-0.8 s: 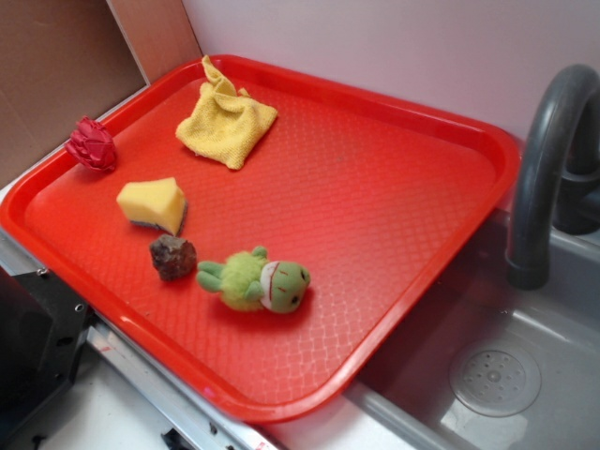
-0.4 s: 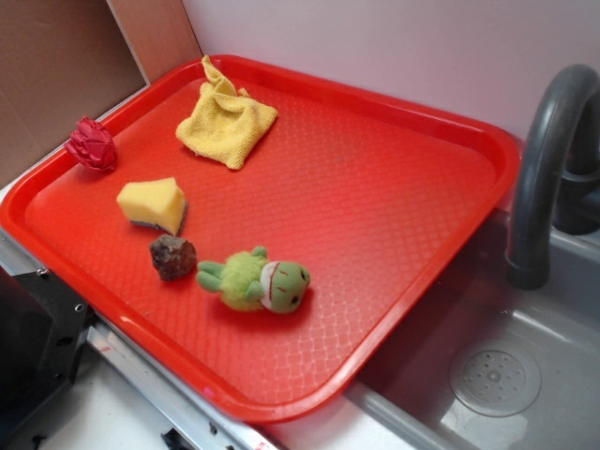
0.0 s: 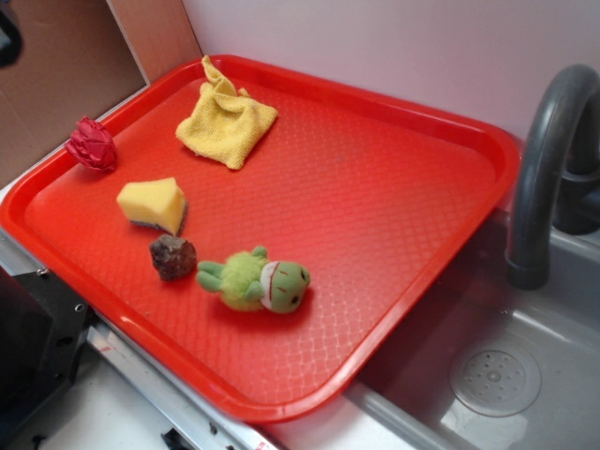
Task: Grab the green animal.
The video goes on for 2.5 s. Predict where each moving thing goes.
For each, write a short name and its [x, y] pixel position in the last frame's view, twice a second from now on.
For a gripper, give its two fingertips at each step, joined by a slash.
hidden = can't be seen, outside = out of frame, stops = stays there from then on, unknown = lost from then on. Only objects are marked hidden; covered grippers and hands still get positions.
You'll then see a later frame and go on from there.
green plush frog: [256, 282] [256, 282] [257, 284] [259, 288] [261, 292] [252, 267]
robot's right gripper: outside/[8, 57] [126, 69]/[121, 127] [214, 156]/[207, 224] [246, 240]/[239, 310] [253, 288]/[244, 352] [241, 291]/[239, 336]

